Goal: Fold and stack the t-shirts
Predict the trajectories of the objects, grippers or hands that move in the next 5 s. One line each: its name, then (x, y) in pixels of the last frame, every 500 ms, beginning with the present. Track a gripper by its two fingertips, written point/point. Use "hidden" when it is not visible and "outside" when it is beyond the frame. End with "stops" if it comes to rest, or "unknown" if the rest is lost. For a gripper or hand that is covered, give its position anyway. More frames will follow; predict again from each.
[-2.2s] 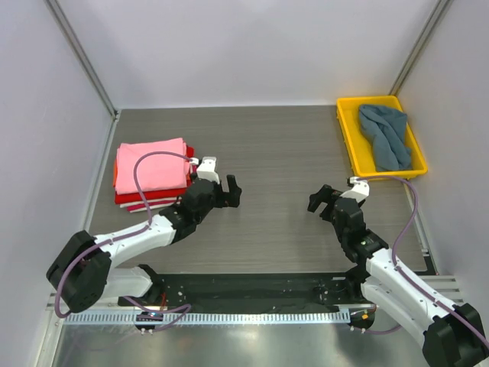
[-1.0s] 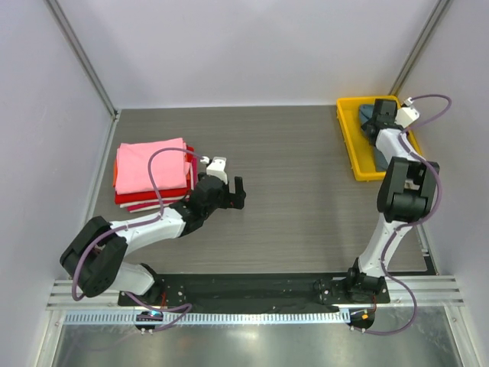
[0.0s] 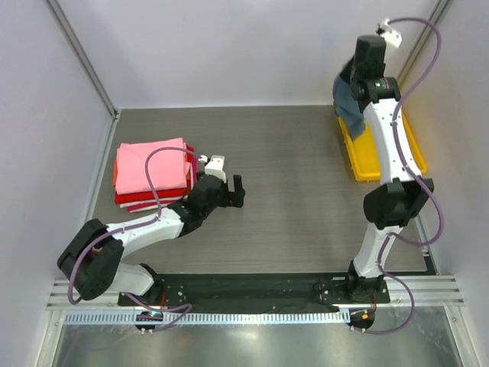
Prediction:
blue-grey t-shirt: (353, 99) (313, 154) (289, 188) (289, 188) (291, 186) (295, 180) (338, 180) (341, 185) (336, 186) stops
robot's left gripper: (220, 188)/(244, 191) (219, 188)/(243, 191) (217, 187)/(241, 189) (215, 187)/(240, 189) (215, 187)/(240, 189) (214, 187)/(239, 189) (212, 187)/(236, 187) (221, 183)/(221, 183) (212, 186)/(212, 186) (198, 183)/(198, 183) (187, 185)/(187, 185)
robot's right gripper: (351, 70)/(351, 70) (320, 102)/(336, 113) (314, 176)/(330, 185) (331, 174)/(346, 185) (331, 159)/(345, 167) (343, 150)/(343, 150) (401, 126)/(401, 126) (377, 142)/(377, 142) (371, 147)/(371, 147) (364, 148)/(364, 148) (359, 146)/(359, 146)

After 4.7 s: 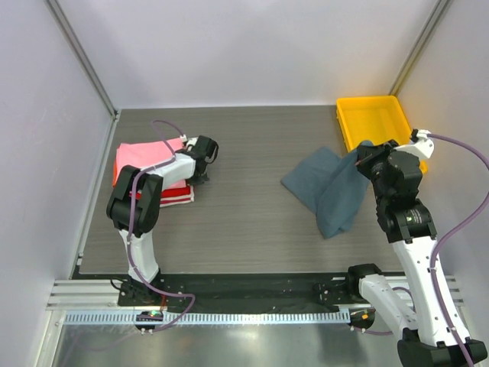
blue-grey t-shirt: (333, 187) (331, 187) (329, 187) (302, 168) (285, 176) (270, 192) (256, 207) (255, 208) (255, 207) (255, 207) (249, 142)
stack of folded pink and red shirts: (154, 174) (141, 173) (130, 173) stops
robot's left gripper: (194, 183)/(194, 183) (179, 186)/(179, 186) (179, 187)/(179, 187) (200, 177)/(200, 177) (193, 174)/(193, 174) (198, 184)/(199, 183) (198, 154)/(215, 152) (198, 154)/(212, 153) (205, 151)/(217, 150) (213, 150)/(213, 150) (187, 93)/(187, 93)
robot's right gripper: (362, 147)/(362, 147) (357, 146)/(357, 146) (351, 146)/(351, 146) (277, 131)/(277, 131) (316, 112)/(316, 112) (331, 188)/(331, 188) (335, 200)/(335, 200) (332, 201)/(332, 201) (330, 202)/(330, 202) (322, 199)/(322, 199) (345, 127)/(345, 127)

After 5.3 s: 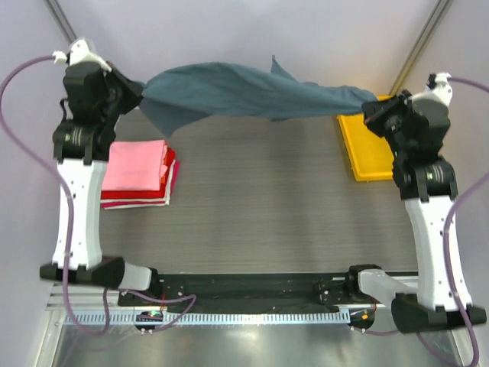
blue-grey t-shirt: (244, 94) (270, 190) (270, 190) (270, 190) (270, 190) (270, 190) (270, 190) (270, 192) (270, 192) (271, 191) (277, 172)
robot's left gripper: (142, 86)/(142, 86) (180, 193)/(180, 193) (186, 197)/(186, 197) (186, 202)/(186, 202) (183, 196)/(183, 196) (183, 199)/(183, 199) (183, 200)/(183, 200) (183, 200)/(183, 200) (183, 200)/(183, 200) (183, 201)/(183, 201) (170, 148)/(170, 148)
robot's right gripper: (367, 104)/(367, 104) (340, 197)/(354, 208) (326, 184)/(335, 191) (317, 160)/(324, 164) (312, 159)/(320, 162) (312, 159)/(319, 161) (312, 160)/(313, 161) (316, 152)/(316, 152) (319, 145)/(319, 145) (316, 139)/(316, 139) (379, 29)/(379, 29)

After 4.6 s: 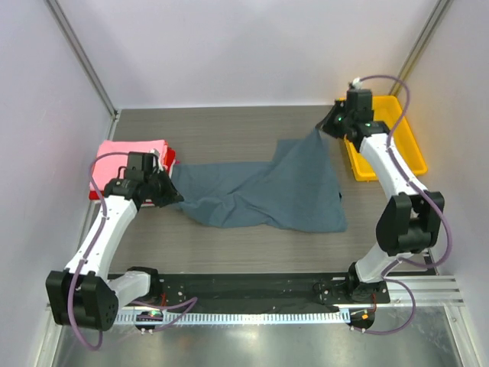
blue-grey t-shirt: (271, 191) (278, 169) (295, 172) (318, 220) (278, 149) (288, 89) (265, 150) (265, 160) (266, 164) (267, 165) (276, 163)
robot's left gripper: (182, 198)/(182, 198) (166, 144)/(166, 144) (123, 132)/(123, 132) (158, 134)/(158, 134) (175, 105)/(175, 105) (172, 79)/(172, 79) (197, 177)/(198, 177) (184, 196)/(193, 189) (183, 209)/(195, 199) (197, 212)/(197, 212) (206, 187)/(206, 187)
robot's right gripper: (319, 125)/(319, 125) (382, 28)/(382, 28) outside (442, 47)/(442, 47) (375, 15)/(375, 15) (389, 14)/(389, 14) (346, 151)/(346, 151) (339, 188)/(339, 188) (333, 204)/(333, 204) (328, 205)/(328, 205) (321, 195)/(321, 195)

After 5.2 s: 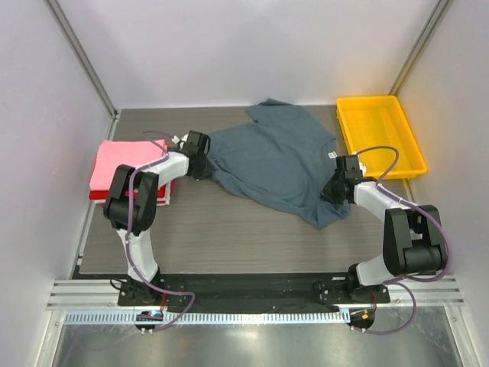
blue-grey t-shirt: (280, 162) (280, 158) (271, 159) (267, 162) (267, 164) (267, 164) (267, 164) (267, 163) (266, 163) stops
robot's left gripper: (209, 176)/(209, 176) (211, 152)/(211, 152) (191, 190)/(191, 190) (177, 213)/(191, 204) (180, 187)/(192, 181) (188, 183)/(197, 180) (193, 182)/(198, 181) (194, 180)/(194, 180) (182, 192)/(182, 192) (178, 214)/(178, 214) (179, 219)/(179, 219)
robot's right gripper: (323, 197)/(323, 197) (320, 209)/(320, 209) (339, 189)/(339, 189) (356, 205)/(356, 205) (351, 207)/(351, 207) (350, 204)/(350, 204) (349, 204)/(349, 204) (349, 202)/(349, 202) (367, 186)/(367, 186) (352, 193)/(352, 193) (348, 175)/(348, 175)

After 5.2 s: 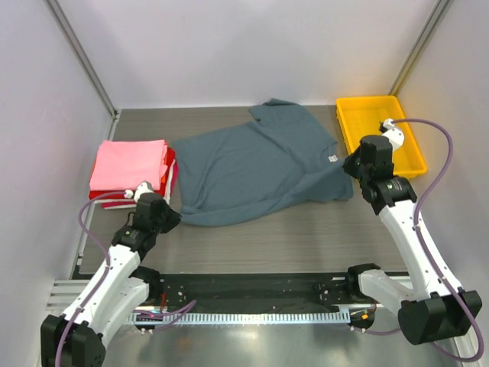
robot's left gripper: (179, 215)/(179, 215) (175, 199)/(175, 199) (177, 191)/(177, 191) (179, 188)/(179, 188) (177, 197)/(177, 197) (177, 200)/(177, 200) (177, 202)/(177, 202) (175, 203)/(175, 203) (175, 205)/(175, 205) (177, 197)/(177, 197) (168, 192)/(179, 184)
robot's right gripper: (349, 159)/(349, 159) (353, 139)/(353, 139) (342, 127)/(342, 127) (332, 120)/(332, 120) (325, 118)/(325, 118) (321, 114)/(321, 114) (314, 110)/(314, 110) (309, 114)/(309, 114) (309, 115)/(309, 115) (315, 109)/(315, 109) (313, 130)/(325, 137)

